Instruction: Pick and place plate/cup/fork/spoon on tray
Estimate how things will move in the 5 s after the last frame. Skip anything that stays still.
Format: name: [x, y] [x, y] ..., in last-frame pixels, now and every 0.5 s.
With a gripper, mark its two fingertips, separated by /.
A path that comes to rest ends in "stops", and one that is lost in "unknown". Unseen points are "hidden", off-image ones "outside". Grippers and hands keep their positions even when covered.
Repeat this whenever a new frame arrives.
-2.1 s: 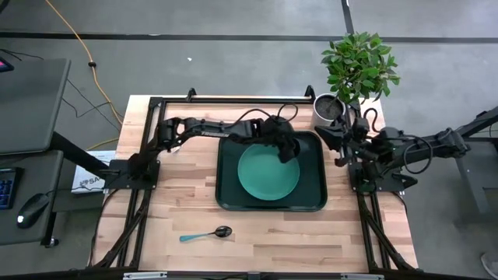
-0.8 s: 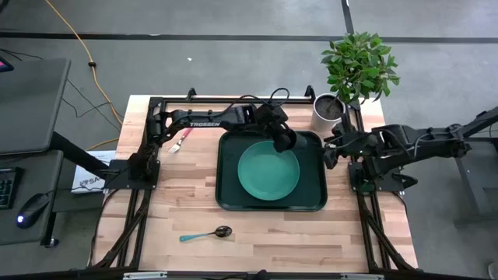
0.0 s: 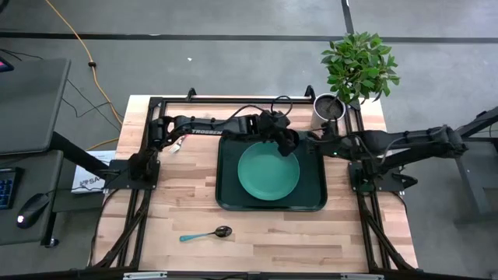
dark cup: [296, 143] [296, 144] [296, 144] [296, 145] [298, 147] [300, 149] [301, 150] [302, 148] [304, 146] [305, 145] [307, 145]
robot's left gripper: [289, 132]/[289, 132] [290, 136]/[290, 136] [290, 135]/[291, 136] [290, 134]/[292, 138] [271, 122]/[272, 126] [247, 122]/[249, 125] stops
robot's right gripper: [299, 140]/[310, 140] [293, 143]/[305, 143] [299, 142]/[305, 142] [303, 141]/[303, 141] [326, 152]/[329, 152] [307, 156]/[310, 160] [305, 150]/[309, 156] [307, 145]/[308, 145] [317, 140]/[317, 140] [306, 145]/[306, 145] [301, 147]/[302, 147]

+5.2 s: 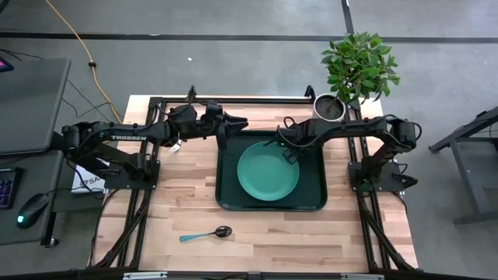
pink-handled fork: [183, 137] [183, 137] [183, 137] [183, 137] [183, 137] [183, 137] [183, 137] [183, 137] [183, 137] [183, 137] [200, 135]
robot's left gripper: [247, 120]/[248, 123] [247, 120]/[248, 123] [247, 127]/[247, 130] [241, 140]/[241, 144] [238, 148]/[238, 153] [235, 145]/[235, 150] [188, 130]/[192, 133] [179, 138]/[183, 139] [181, 138]/[185, 140] [184, 139]/[184, 139] [194, 133]/[194, 133]
robot's right gripper: [301, 148]/[302, 147] [301, 145]/[306, 141] [299, 142]/[308, 135] [299, 145]/[300, 139] stops

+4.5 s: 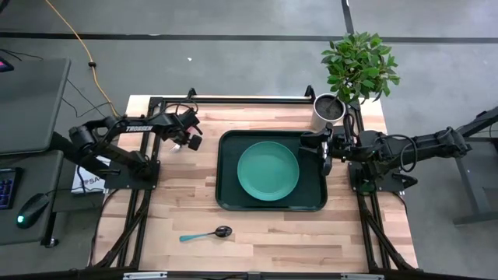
pink-handled fork: [183, 137] [200, 135] [220, 142] [258, 152] [261, 153] [263, 152] [265, 151] [268, 149] [280, 137] [274, 117] [256, 113]
robot's left gripper: [184, 139]/[184, 139] [194, 133]/[194, 133] [219, 148]/[220, 148] [253, 157]/[253, 157] [259, 159]/[259, 159] [260, 156]/[260, 156] [265, 158]/[265, 158] [264, 156]/[265, 156] [246, 130]/[249, 136] [242, 128]/[239, 125] [244, 112]/[238, 108]
robot's right gripper: [299, 148]/[300, 138] [299, 147]/[300, 138] [289, 151]/[290, 143] [271, 149]/[274, 145] [265, 150]/[268, 144] [266, 144]/[267, 137] [267, 138]/[268, 134] [267, 138]/[267, 137] [287, 125]/[287, 123] [277, 110]/[278, 107] [260, 112]/[261, 109]

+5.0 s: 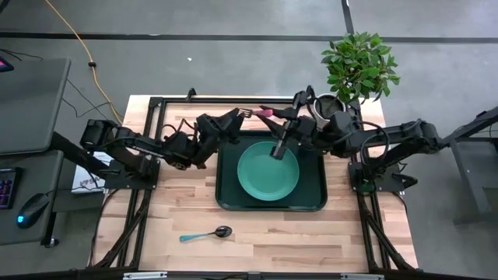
pink-handled fork: [256, 113] [251, 113] [252, 110] [242, 101] [227, 126] [226, 165] [231, 180] [235, 181] [233, 178] stops
robot's left gripper: [244, 112]/[238, 108] [243, 110]/[238, 106] [241, 108]/[240, 108] [226, 91]/[226, 91] [227, 109]/[227, 109] [226, 144]/[226, 144] [233, 164]/[233, 164] [237, 161]/[237, 161] stops
robot's right gripper: [260, 112]/[261, 109] [254, 114]/[255, 111] [254, 113]/[256, 109] [271, 111]/[282, 96] [301, 127]/[308, 112] [305, 149]/[309, 136] stops

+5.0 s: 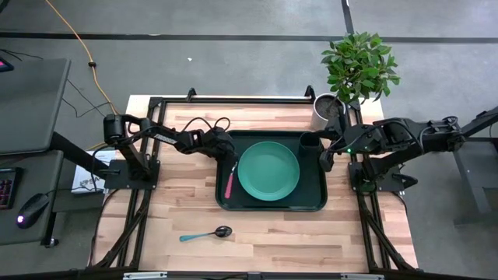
robot's left gripper: [235, 159]/[237, 160] [234, 150]/[237, 151] [223, 171]/[223, 172] [226, 191]/[226, 191] [231, 187]/[231, 187] [233, 189]/[233, 189] [235, 190]/[235, 190] [230, 189]/[230, 189] [232, 191]/[232, 191] [236, 192]/[236, 192] [228, 192]/[228, 192]

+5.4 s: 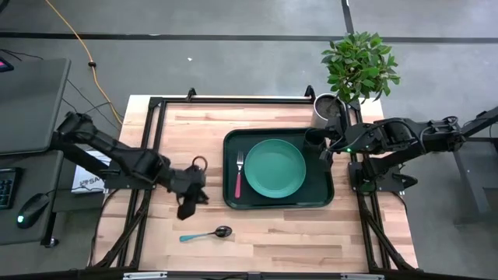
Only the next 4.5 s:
teal-handled spoon: [206, 234] [206, 234] [206, 234] [206, 234] [208, 232] [218, 216] [234, 188] [240, 176] stops
robot's left gripper: [209, 200]/[208, 202] [201, 218]/[198, 230] [208, 231]/[206, 245] [208, 231]/[209, 241] [213, 232]/[213, 232] [215, 225]/[215, 225] [240, 195]/[240, 195] [243, 171]/[243, 171] stops
robot's right gripper: [305, 145]/[310, 133] [305, 145]/[311, 133] [307, 146]/[313, 134] [308, 149]/[314, 135] [308, 149]/[314, 136] [307, 151]/[311, 137] [299, 149]/[302, 135] [262, 150]/[264, 133] [248, 157]/[248, 141] [245, 155]/[244, 148]

